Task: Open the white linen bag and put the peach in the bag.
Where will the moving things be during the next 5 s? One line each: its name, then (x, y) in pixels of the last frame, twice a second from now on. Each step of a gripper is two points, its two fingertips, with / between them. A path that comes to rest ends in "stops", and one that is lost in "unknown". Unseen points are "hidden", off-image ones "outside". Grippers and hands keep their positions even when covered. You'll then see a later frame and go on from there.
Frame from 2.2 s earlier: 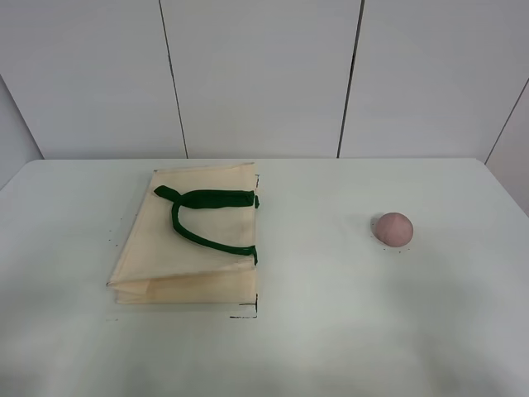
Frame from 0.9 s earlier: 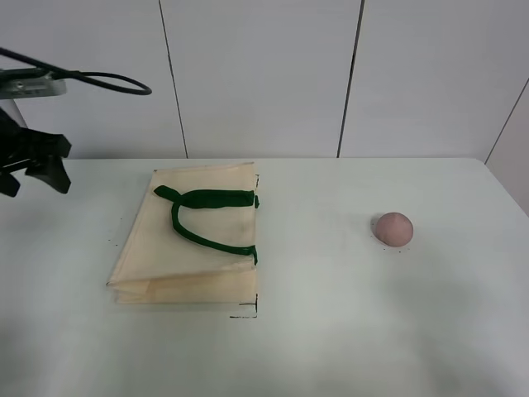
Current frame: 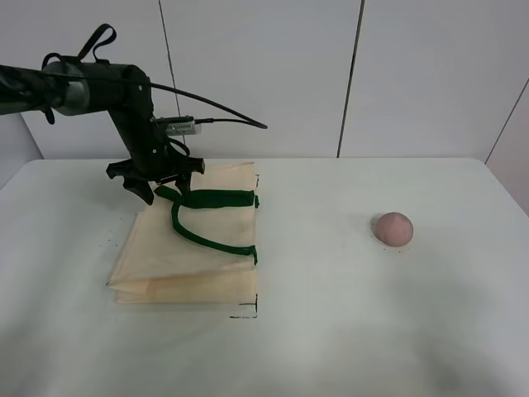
white linen bag with green handles: (191, 235) (191, 235) (191, 236) (189, 228) (187, 218) (188, 211) (195, 207) (201, 204) stops
pink peach: (394, 229) (394, 229) (394, 229) (394, 229) (394, 229) (394, 229) (394, 229) (394, 229) (394, 229) (395, 230) (398, 191)
left gripper: (150, 204)/(185, 198) (155, 220)/(190, 218) (163, 229)/(192, 227) (162, 178)/(182, 175) (160, 115)/(171, 112) (158, 68)/(163, 65) (159, 61)/(164, 58) (159, 55)/(164, 52) (160, 53)/(164, 50) stops
right gripper: outside outside outside outside outside outside outside (394, 220)/(444, 211) (386, 227)/(430, 220) (382, 234)/(409, 227) (391, 192)/(404, 184)

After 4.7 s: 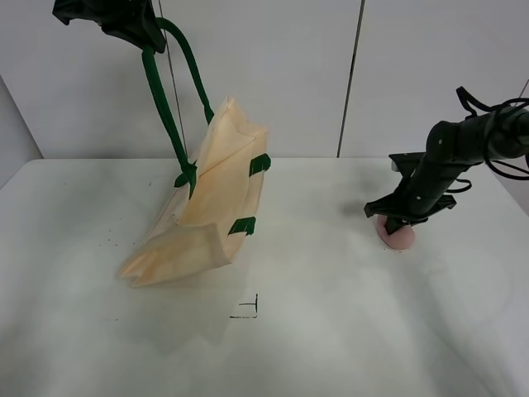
white linen bag with green handles: (203, 203) (202, 201) (202, 199) (202, 198) (204, 200) (207, 201) (207, 201) (207, 201) (207, 201) (208, 203) (210, 215)
pink peach: (395, 231) (396, 170) (296, 169) (232, 173) (200, 205) (195, 214) (195, 214) (195, 214) (195, 214) (195, 214) hidden
left gripper: (160, 53)/(164, 50) (157, 47)/(162, 44) (156, 44)/(161, 41) (155, 43)/(160, 40) (155, 43)/(160, 40) (155, 44)/(160, 40) (155, 44)/(160, 41) (155, 44)/(160, 41) (155, 44)/(160, 41) (158, 53)/(163, 49) (173, 96)/(179, 94)
right gripper: (388, 234)/(401, 226) (389, 170)/(402, 164) (288, 168)/(302, 162) (215, 172)/(238, 166) (206, 178)/(249, 172) (294, 162)/(342, 153) (358, 156)/(410, 152) (392, 154)/(445, 152) outside outside outside

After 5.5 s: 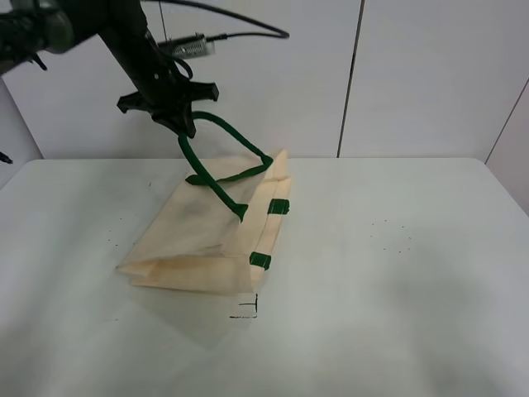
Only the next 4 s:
left gripper: (188, 138)/(193, 136) (182, 181)/(215, 179) (137, 176)/(173, 175) (91, 175)/(129, 173) (33, 182)/(81, 179) (0, 222)/(26, 219) outside outside outside

